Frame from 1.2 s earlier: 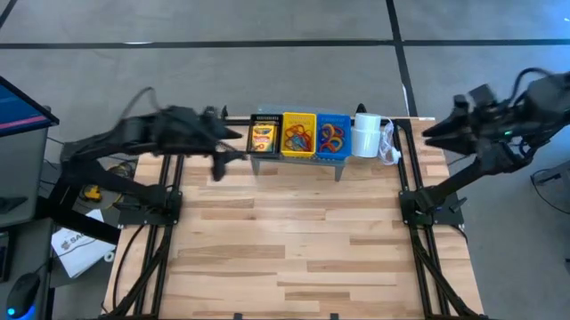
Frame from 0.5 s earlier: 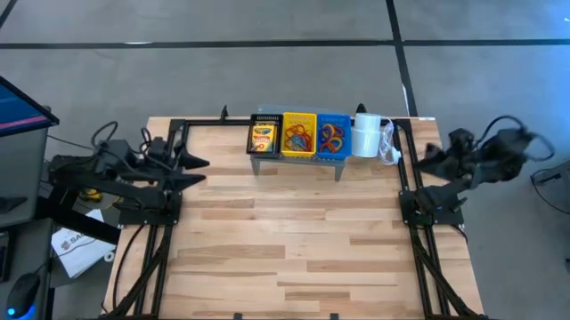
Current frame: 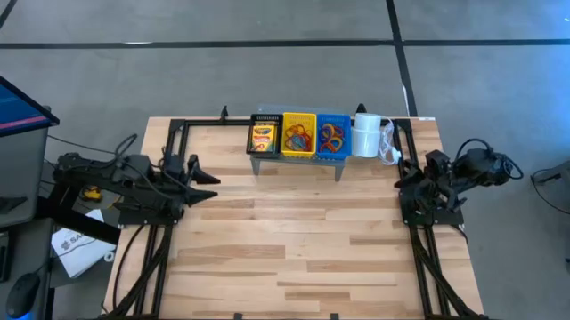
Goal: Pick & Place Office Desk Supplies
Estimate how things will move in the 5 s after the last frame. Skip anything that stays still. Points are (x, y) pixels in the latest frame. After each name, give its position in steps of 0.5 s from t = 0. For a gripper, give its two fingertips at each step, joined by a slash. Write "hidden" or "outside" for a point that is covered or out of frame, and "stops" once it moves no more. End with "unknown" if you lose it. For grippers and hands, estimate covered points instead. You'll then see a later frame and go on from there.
robot's left gripper: (221, 182)/(219, 193) (226, 191)/(223, 201) (225, 195)/(223, 204) (229, 200)/(227, 209) stops
robot's right gripper: (399, 191)/(394, 187) (386, 199)/(382, 194) (374, 208)/(370, 204) (367, 213)/(364, 209) stops

